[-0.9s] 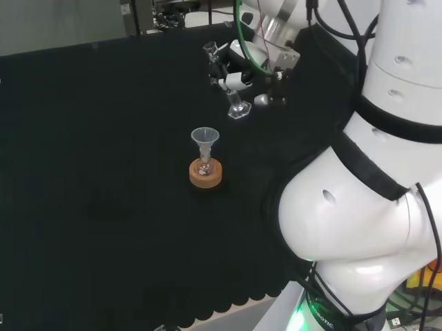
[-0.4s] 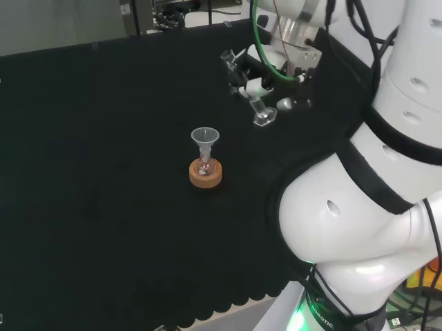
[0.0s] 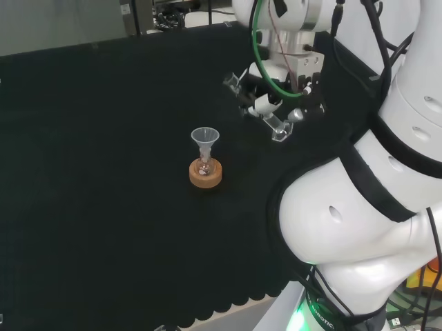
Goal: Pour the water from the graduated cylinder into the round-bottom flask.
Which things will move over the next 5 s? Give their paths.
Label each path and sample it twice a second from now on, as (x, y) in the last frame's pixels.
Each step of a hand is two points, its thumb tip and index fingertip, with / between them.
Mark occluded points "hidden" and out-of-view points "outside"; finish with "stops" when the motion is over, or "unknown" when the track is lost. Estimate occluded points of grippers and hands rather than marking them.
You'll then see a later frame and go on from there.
clear glass graduated cylinder: (257, 107) (258, 123) (256, 124) (256, 129) (256, 130) (255, 128) (255, 126) (255, 124) (255, 121) stops
five-fingered robot hand: (248, 111)/(244, 97) (249, 129)/(245, 116) (247, 132)/(242, 119) (248, 137)/(241, 124) (247, 139)/(240, 126) (247, 138)/(238, 126) (246, 137)/(237, 127) (247, 135)/(237, 126) (247, 133)/(237, 124) stops

